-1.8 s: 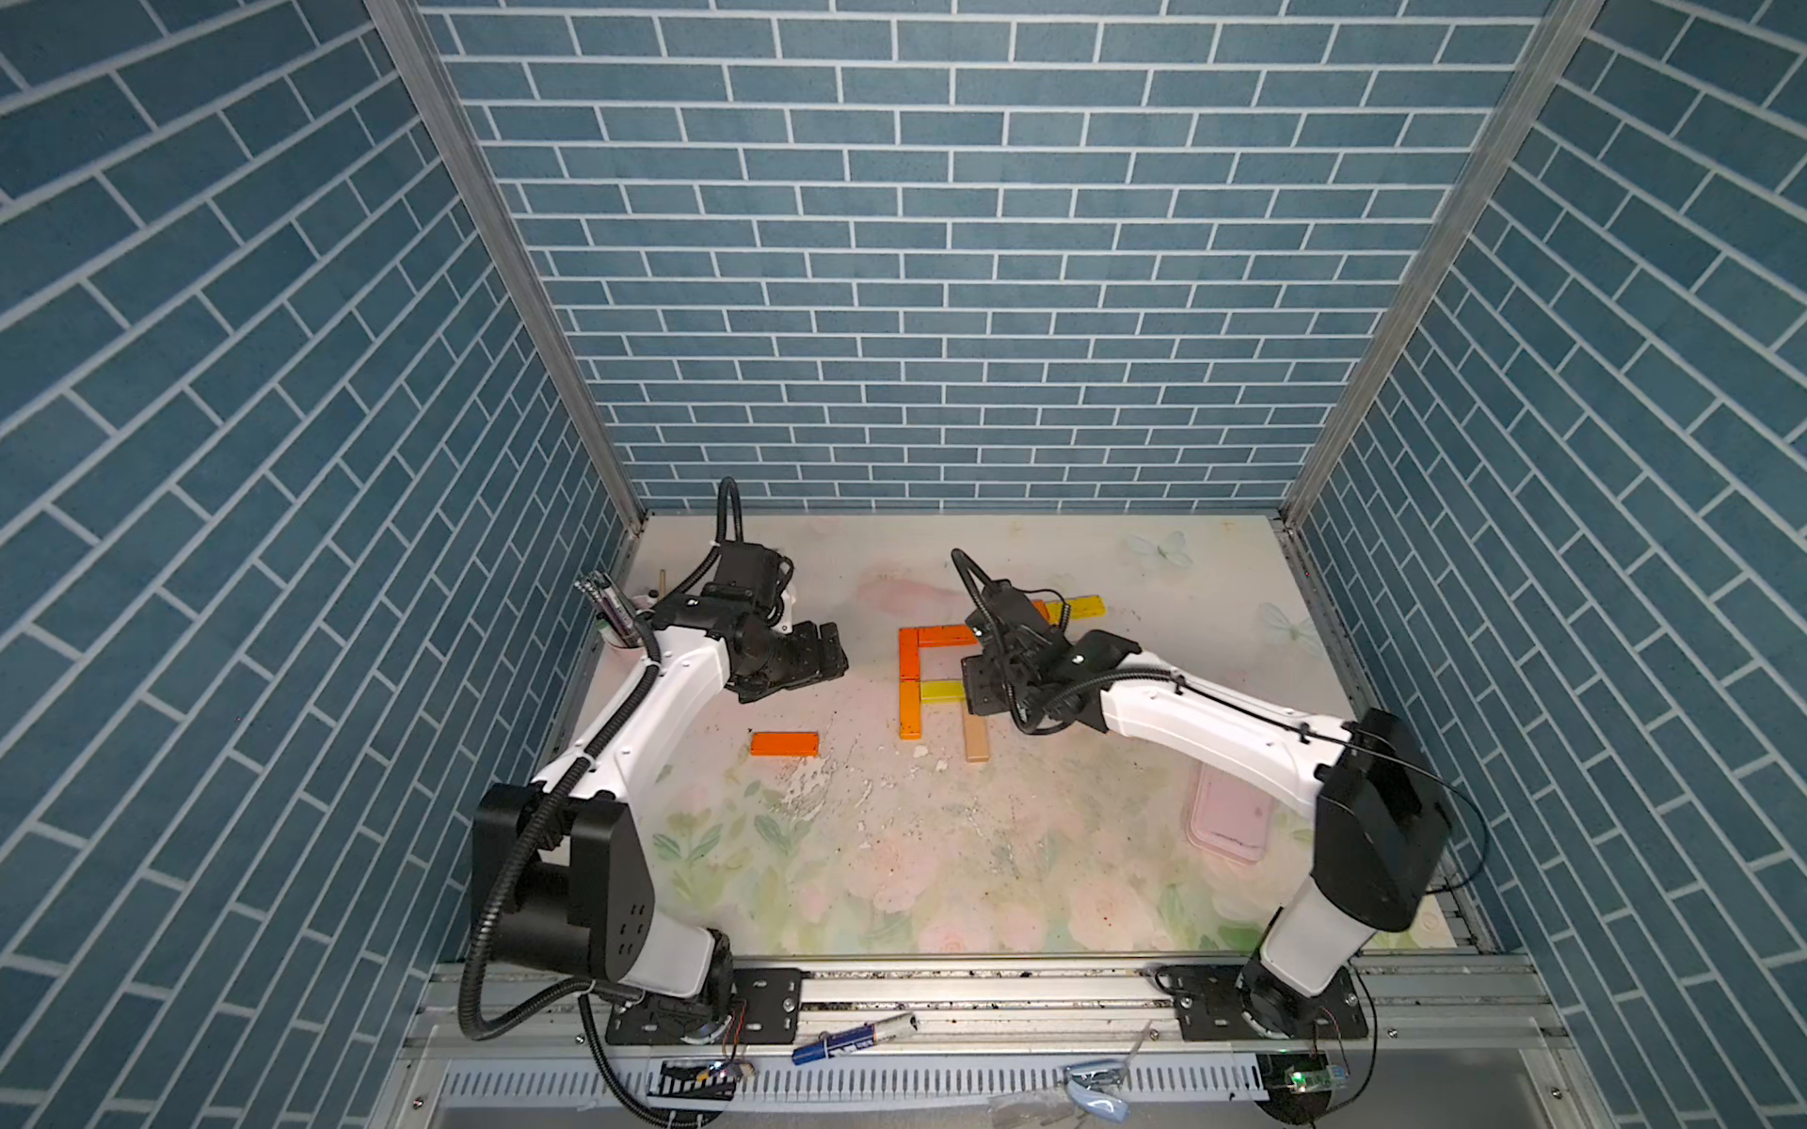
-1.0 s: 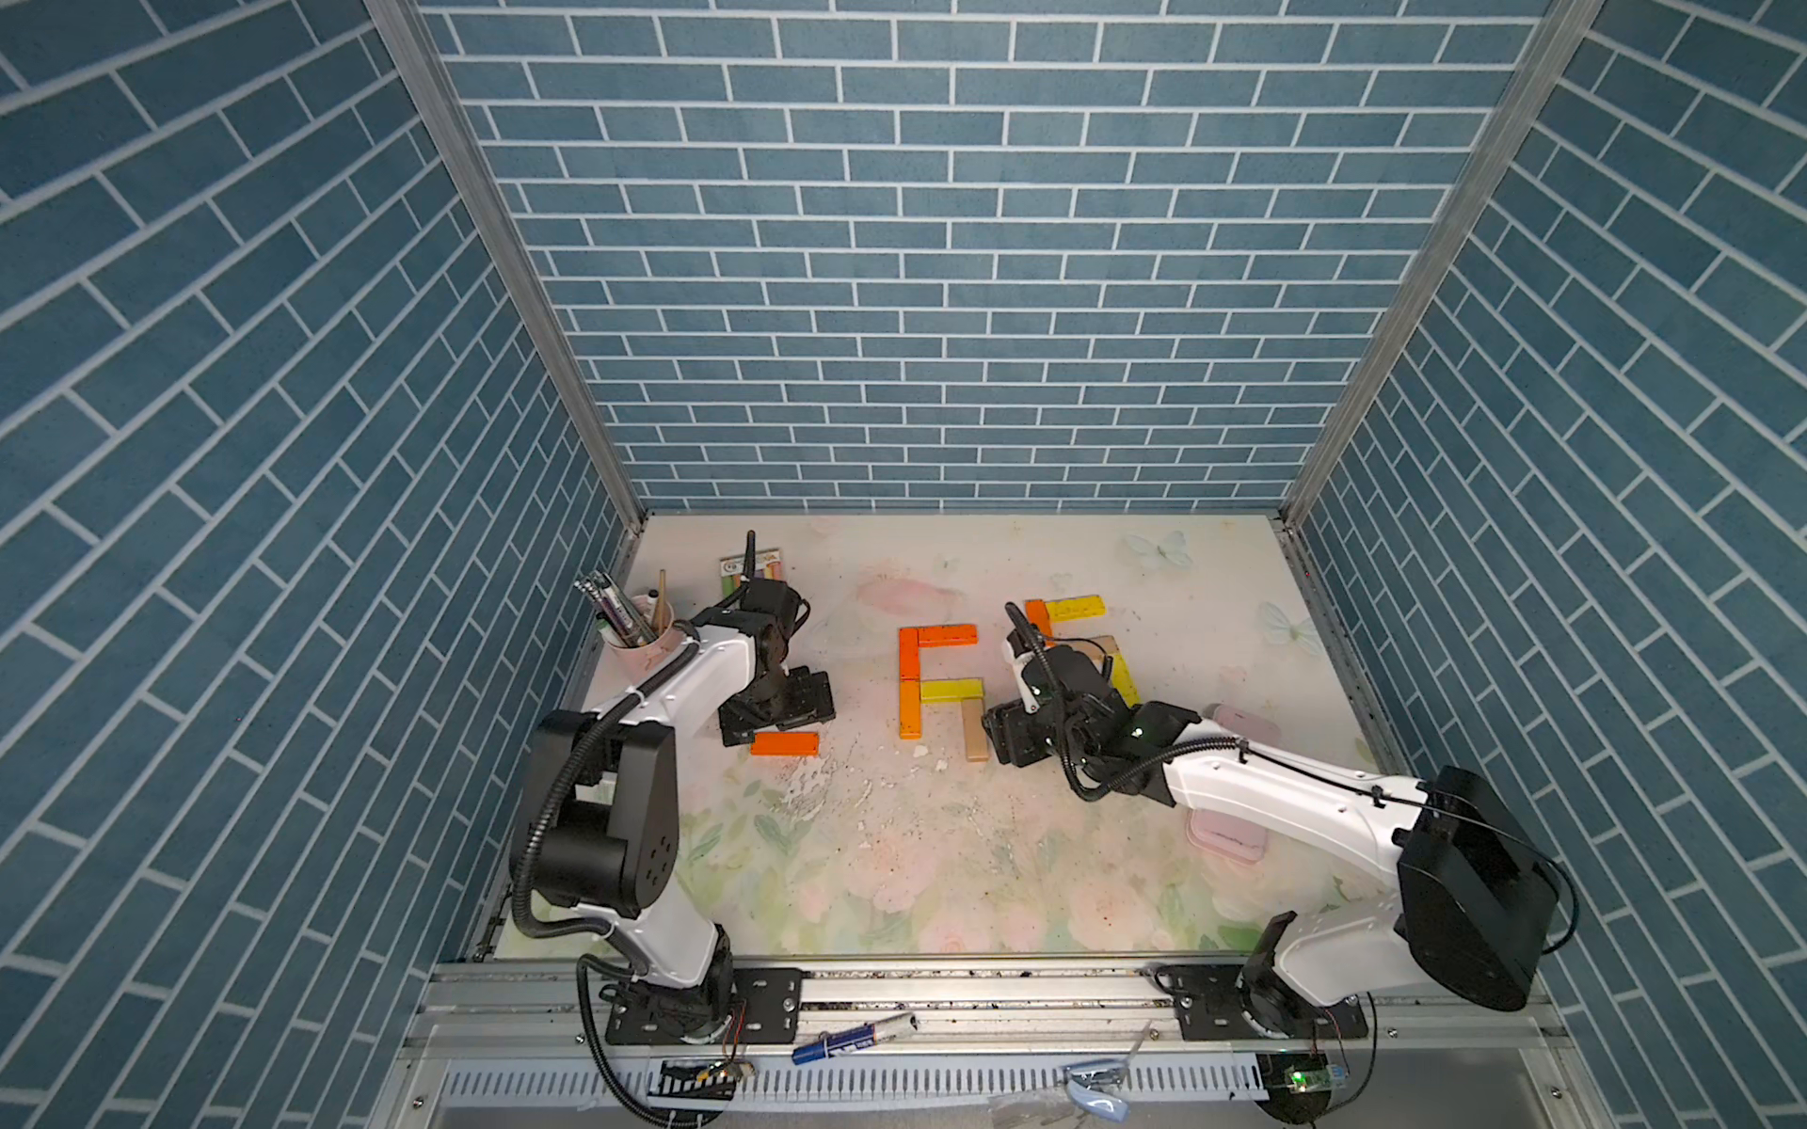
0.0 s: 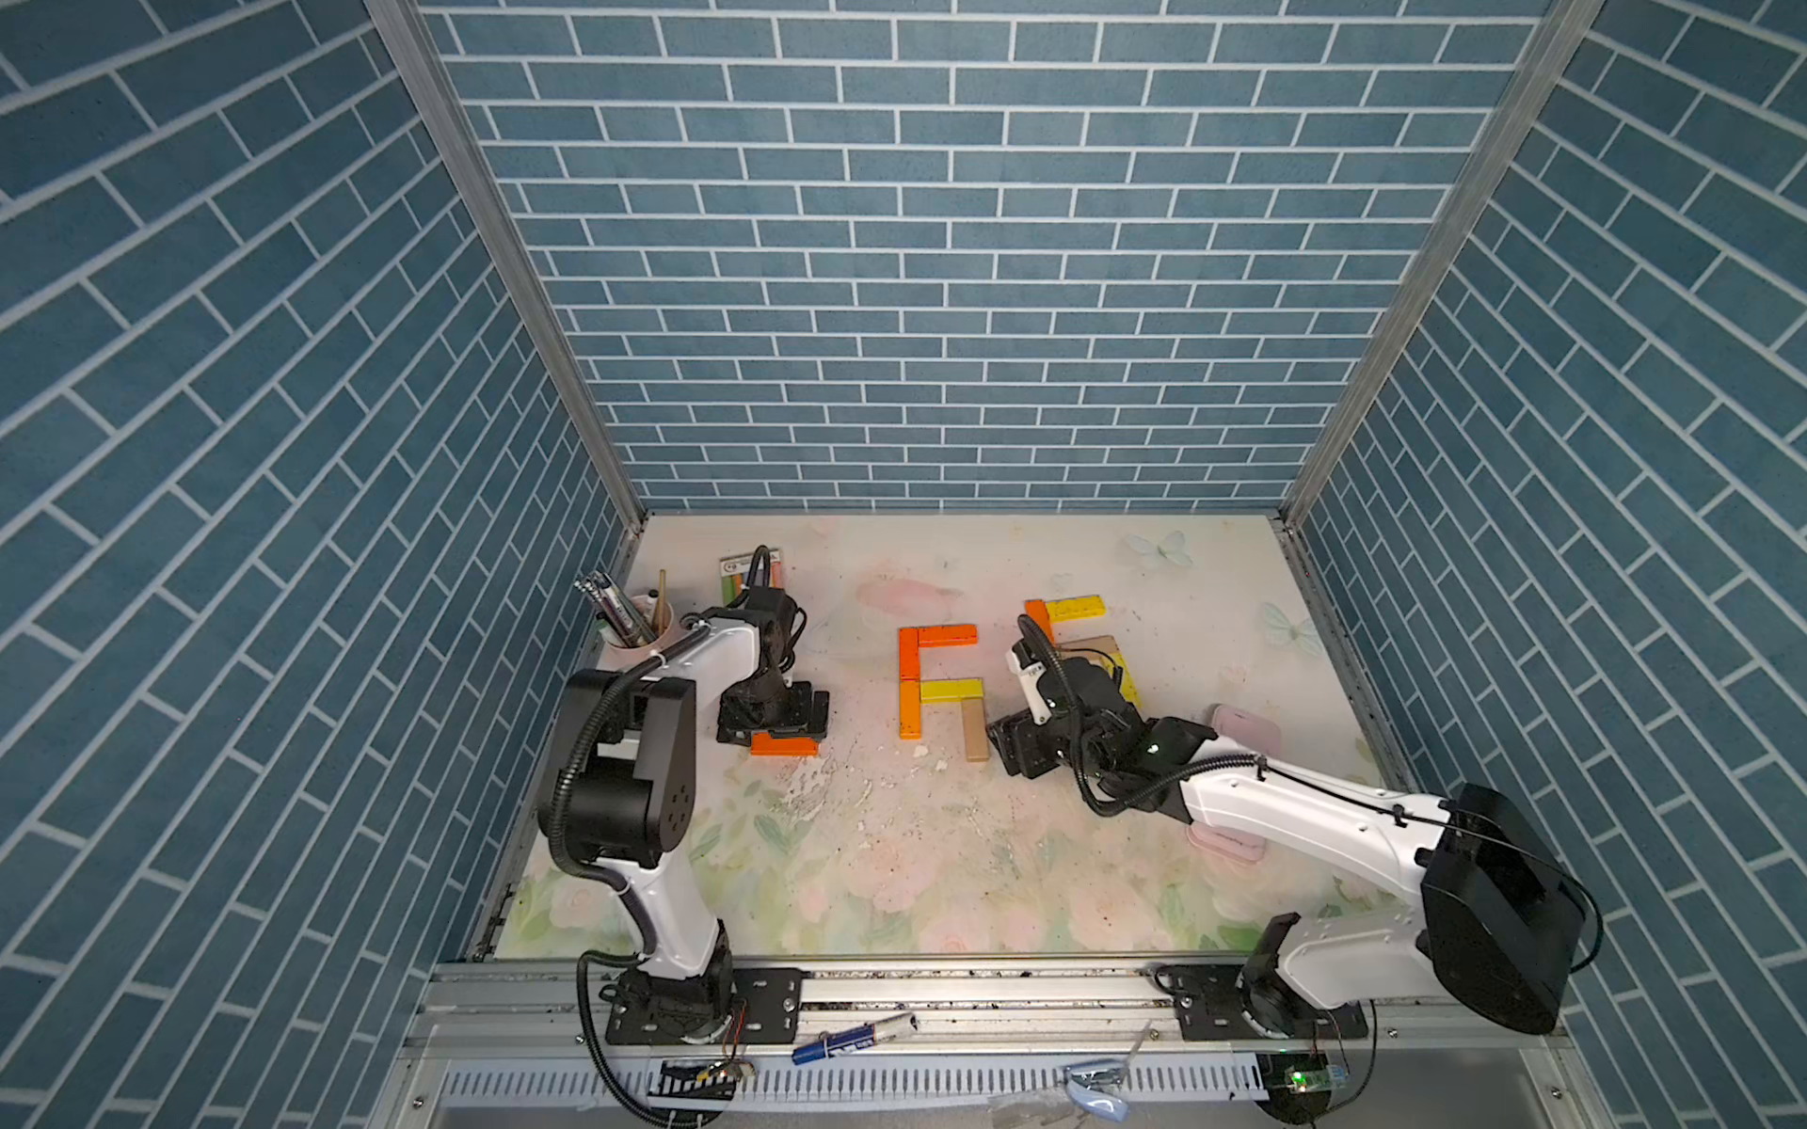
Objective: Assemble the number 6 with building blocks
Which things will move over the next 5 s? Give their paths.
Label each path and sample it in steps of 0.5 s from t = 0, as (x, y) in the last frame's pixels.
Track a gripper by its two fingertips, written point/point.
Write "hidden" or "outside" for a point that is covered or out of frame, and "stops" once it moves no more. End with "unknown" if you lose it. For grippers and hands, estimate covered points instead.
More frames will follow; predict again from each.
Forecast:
orange rectangular block: (785, 742) (789, 747) (828, 763) (888, 773) (918, 768) (923, 765) (923, 765) (923, 765) (923, 765) hidden hidden
robot's left gripper: (752, 742)/(819, 739) (756, 747)/(819, 742) (800, 784)/(866, 779) (860, 788)/(926, 782) (883, 771)/(952, 763) (889, 748)/(960, 742) (850, 784)/(915, 797) (877, 790)/(928, 802) (884, 786)/(935, 793) (888, 780)/(938, 787) (895, 773)/(942, 780)
robot's right gripper: (989, 729)/(1034, 709) (992, 725)/(1036, 705) (1016, 708)/(1063, 693) (1033, 708)/(1081, 694) (1042, 719)/(1093, 703) (1046, 716)/(1097, 700) (1039, 727)/(1083, 712) stops

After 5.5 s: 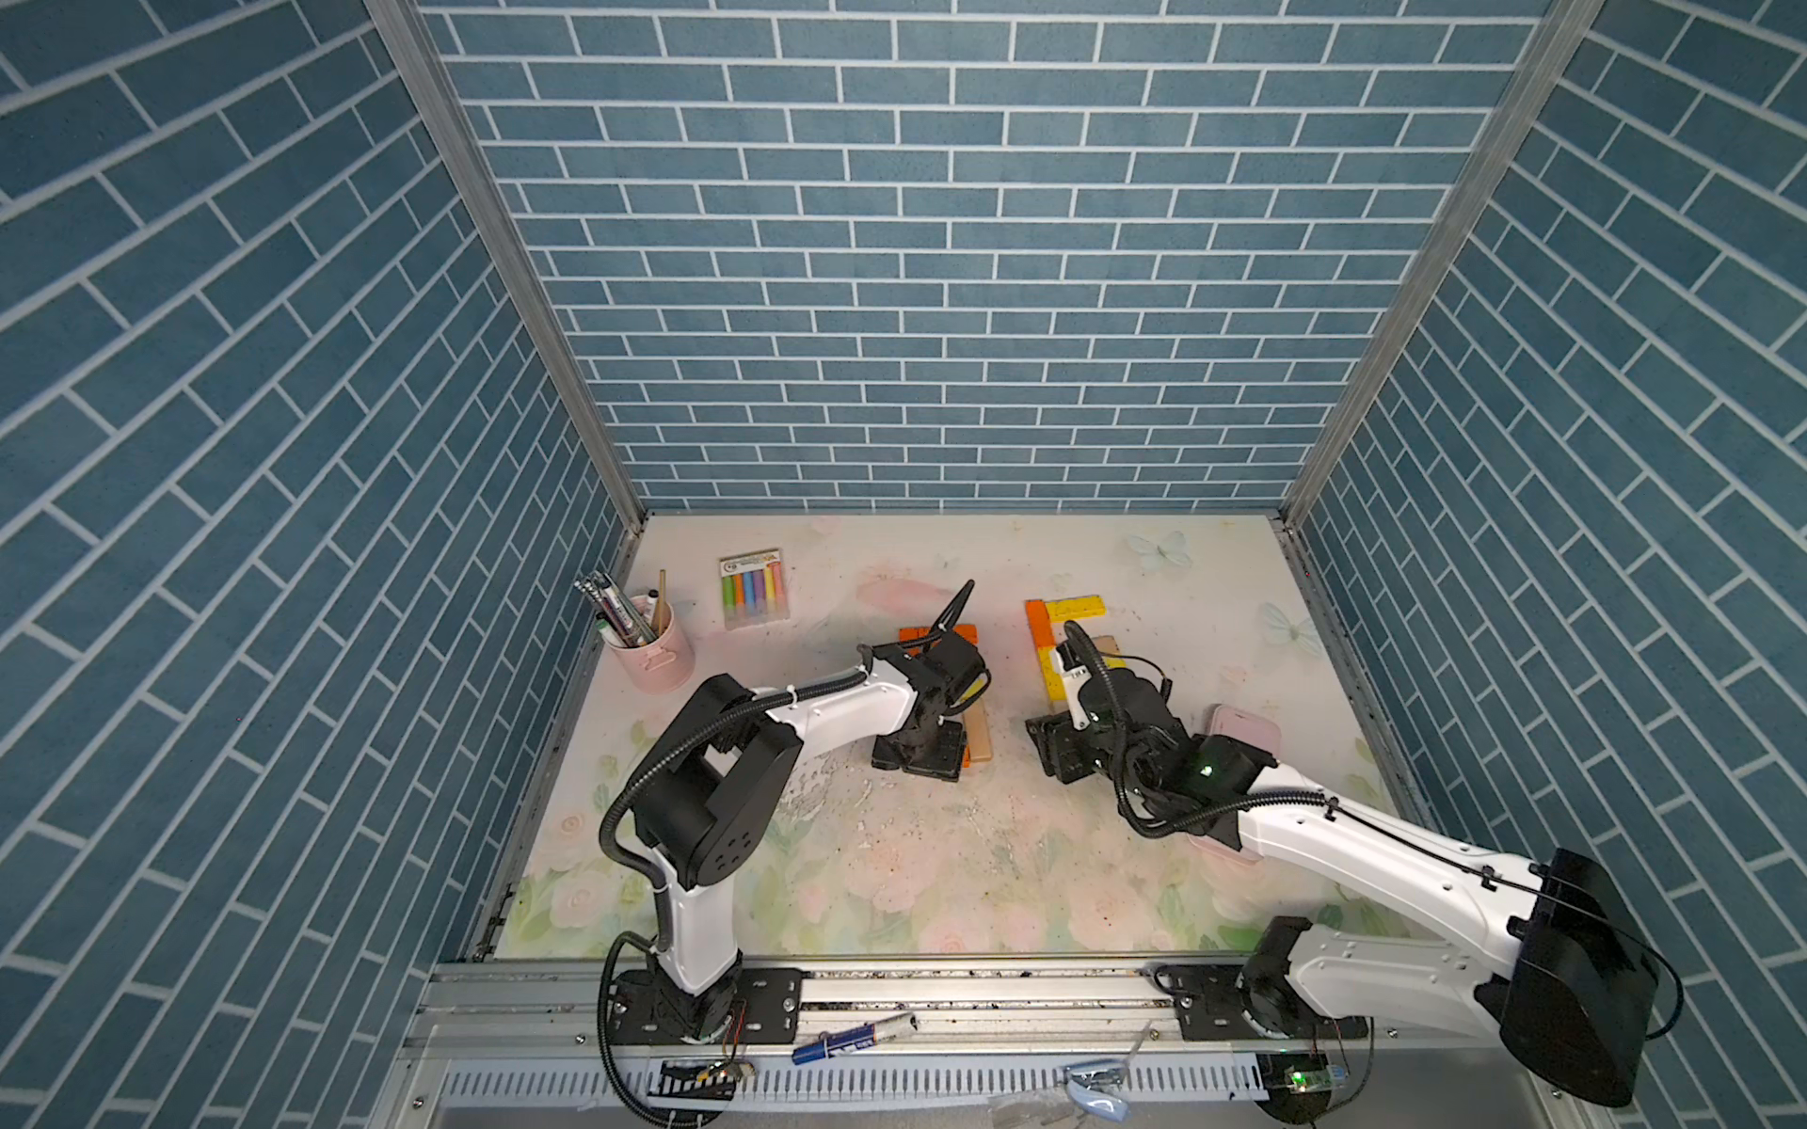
robot's left gripper: (901, 764)/(947, 773) (899, 764)/(944, 773) (899, 758)/(941, 767) (887, 756)/(930, 764) (879, 757)/(921, 764) (868, 760)/(911, 766) (866, 760)/(909, 766) (855, 751)/(908, 756) (827, 730)/(891, 730) stops
robot's right gripper: (1029, 724)/(1072, 709) (1029, 726)/(1070, 711) (1028, 728)/(1069, 713) (1027, 730)/(1068, 715) (1027, 732)/(1067, 717) (1023, 734)/(1062, 719) (1020, 736)/(1058, 722) (1012, 742)/(1035, 735) (1007, 756)/(1031, 751) stops

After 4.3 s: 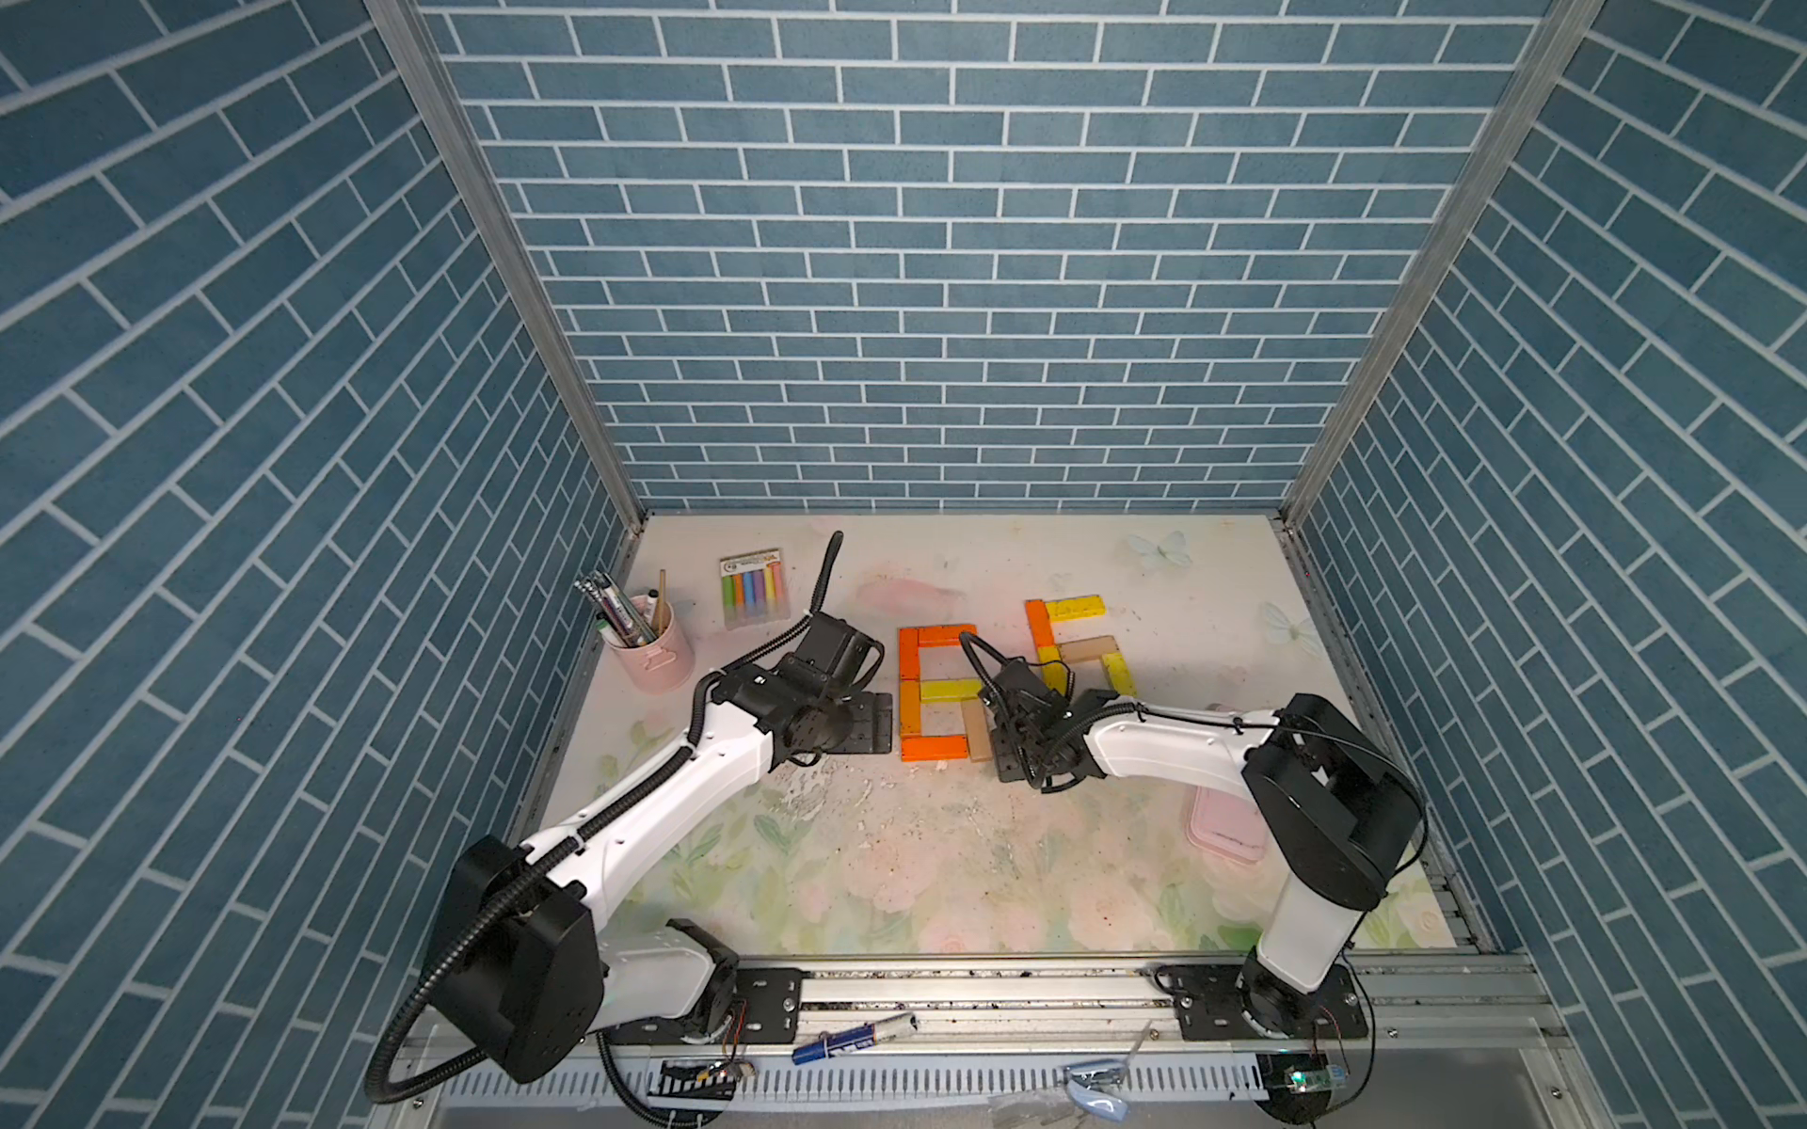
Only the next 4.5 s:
robot's left gripper: (820, 728)/(885, 727) (818, 728)/(883, 726) (817, 728)/(882, 726) (815, 728)/(881, 725) (803, 677)/(878, 685) (738, 632)/(817, 643) (694, 679)/(766, 675) (699, 669)/(767, 666) (714, 669)/(781, 671) (711, 660)/(779, 662)
robot's right gripper: (1001, 756)/(1029, 751) (996, 757)/(1027, 751) (992, 756)/(1027, 750) (992, 757)/(1028, 749) (1028, 668)/(1088, 655) (1200, 631)/(1284, 640) (1224, 687)/(1298, 704) (1224, 673)/(1296, 689) (1214, 663)/(1281, 677) (1213, 659)/(1282, 674)

